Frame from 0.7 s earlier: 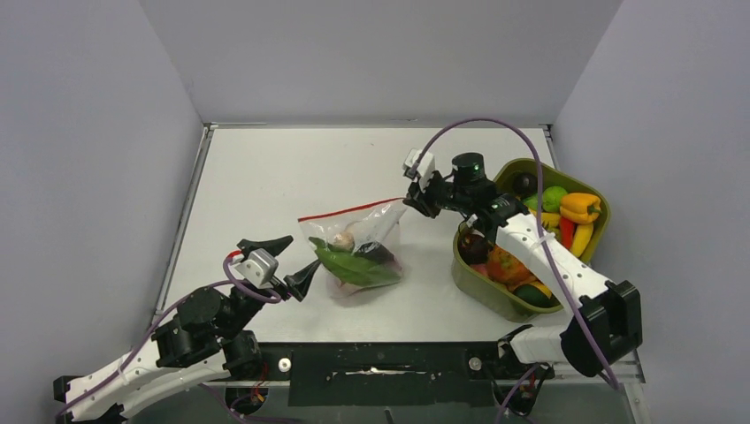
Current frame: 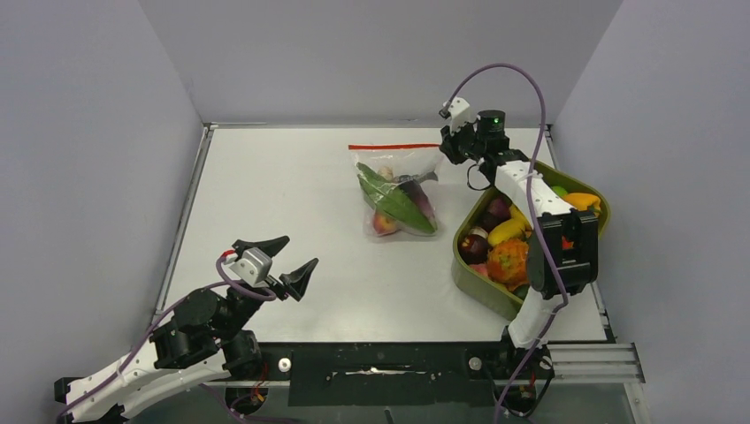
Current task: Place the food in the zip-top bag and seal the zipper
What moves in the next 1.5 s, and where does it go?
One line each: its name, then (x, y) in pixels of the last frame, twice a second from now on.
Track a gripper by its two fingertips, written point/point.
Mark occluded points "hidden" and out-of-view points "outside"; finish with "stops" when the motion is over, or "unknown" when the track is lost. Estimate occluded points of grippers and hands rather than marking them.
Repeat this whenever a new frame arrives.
left gripper: (289, 238)/(318, 259) (287, 237)/(316, 257) (288, 235)/(319, 250) (278, 224)/(313, 230)
right gripper: (441, 144)/(442, 149) (437, 144)/(448, 163) (436, 157)/(448, 180) (436, 183)/(449, 210)

